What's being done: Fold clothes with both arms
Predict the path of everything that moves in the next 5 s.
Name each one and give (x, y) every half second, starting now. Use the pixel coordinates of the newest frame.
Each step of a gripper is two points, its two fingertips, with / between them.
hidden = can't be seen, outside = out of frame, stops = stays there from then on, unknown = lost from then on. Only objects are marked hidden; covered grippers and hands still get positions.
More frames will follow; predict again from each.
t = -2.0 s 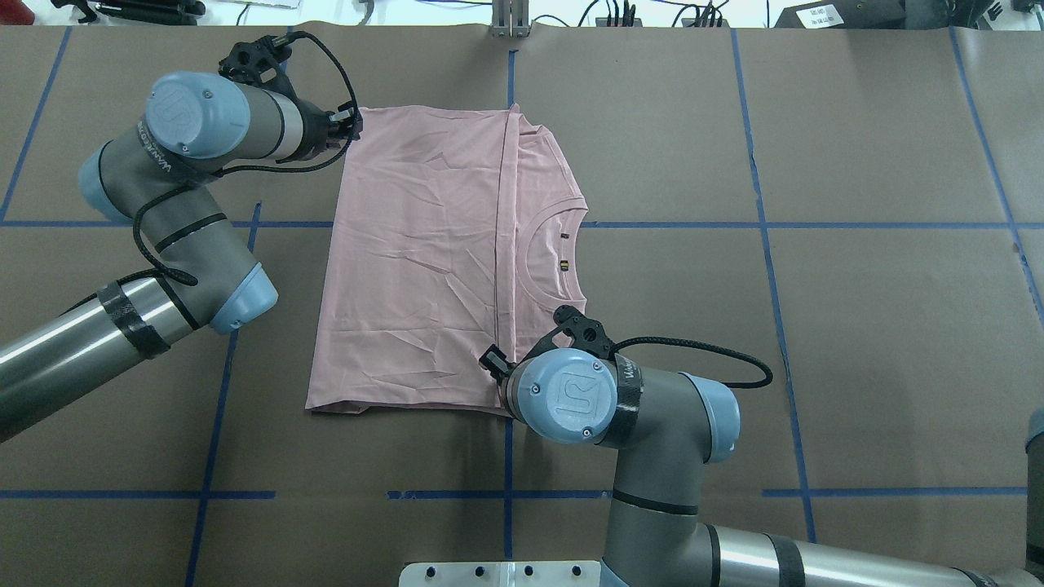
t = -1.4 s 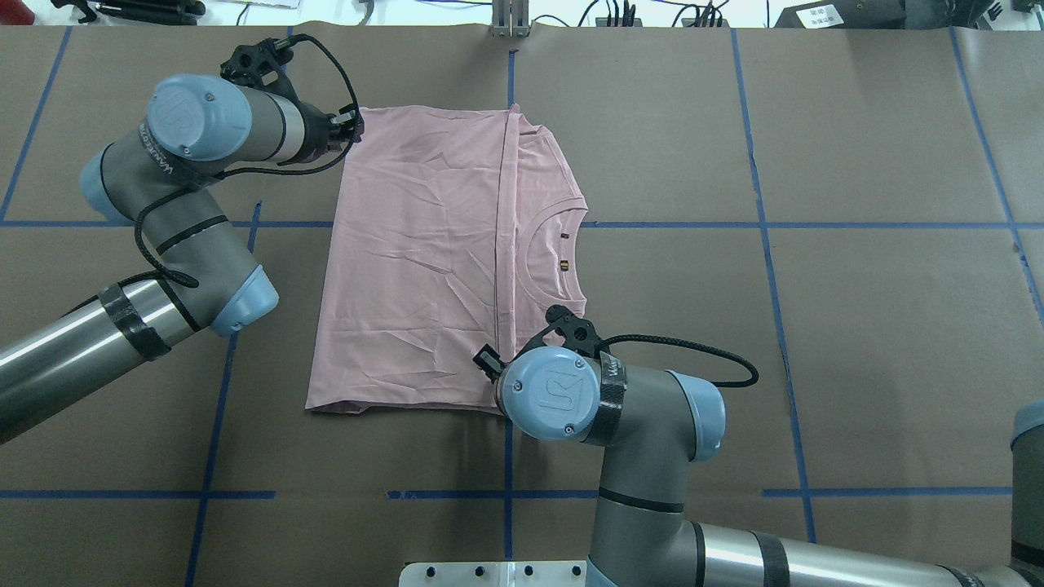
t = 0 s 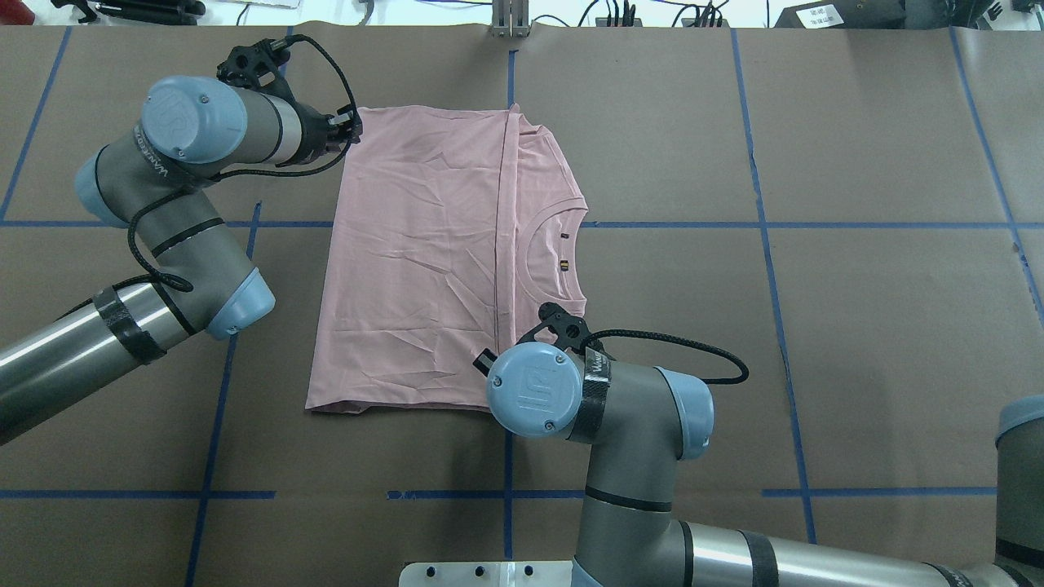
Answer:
robot's left gripper: (339, 145)/(358, 135) (339, 147)/(356, 137) (340, 151)/(358, 142) (341, 153)/(359, 144) (344, 157)/(362, 148) (345, 158)/(362, 149) (345, 158)/(363, 148) (345, 158)/(363, 148) (356, 212)/(373, 202) (339, 352)/(364, 337) (324, 402)/(356, 386)
robot's right gripper: (513, 389)/(513, 390) (522, 378)/(522, 378) (533, 379)/(534, 379) (528, 373)/(543, 386) (516, 366)/(550, 395) (516, 367)/(551, 396) (518, 371)/(544, 393) (524, 380)/(526, 381) (526, 382)/(528, 383) (538, 386)/(540, 388) (537, 388)/(539, 390)

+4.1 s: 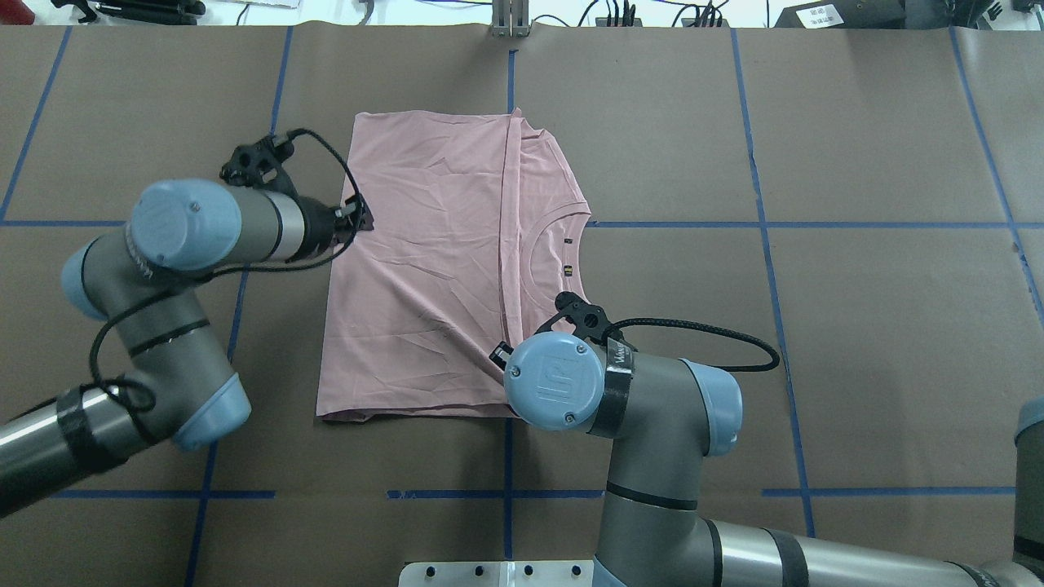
pink shirt: (450, 266) (454, 270) (455, 273) (456, 273) (457, 277) (465, 316) (481, 352) (483, 311) (481, 297) stops
robot's left gripper: (354, 230)/(372, 219) (337, 362)/(363, 348) (323, 406)/(355, 389) (324, 427)/(353, 412) (335, 425)/(336, 424) (344, 449)/(345, 448) (364, 443)/(365, 443) (361, 286)/(362, 285) (361, 237)/(362, 236) (352, 213)/(357, 210) (337, 203)/(368, 191)
robot's right gripper: (529, 383)/(531, 384) (538, 387)/(540, 388) (536, 389)/(538, 390) (534, 388)/(536, 390) (533, 388)/(535, 390) (539, 428)/(542, 430) (565, 418)/(567, 420) (539, 286)/(541, 287) (535, 236)/(537, 237) (548, 200)/(558, 208) (544, 154)/(589, 187)

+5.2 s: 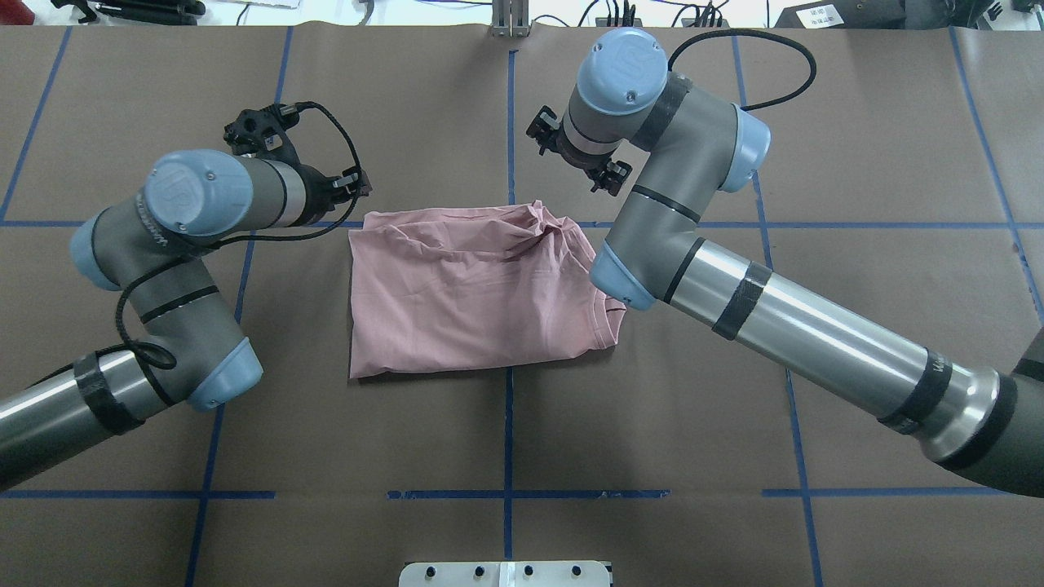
robot's left gripper: (333, 202)/(364, 189) (228, 189)/(262, 190) (3, 146)/(37, 164) outside outside outside outside outside outside outside outside
robot's right gripper: (548, 152)/(595, 185) (669, 170)/(725, 187) (881, 215)/(940, 214) (1033, 269)/outside outside outside outside outside outside stops

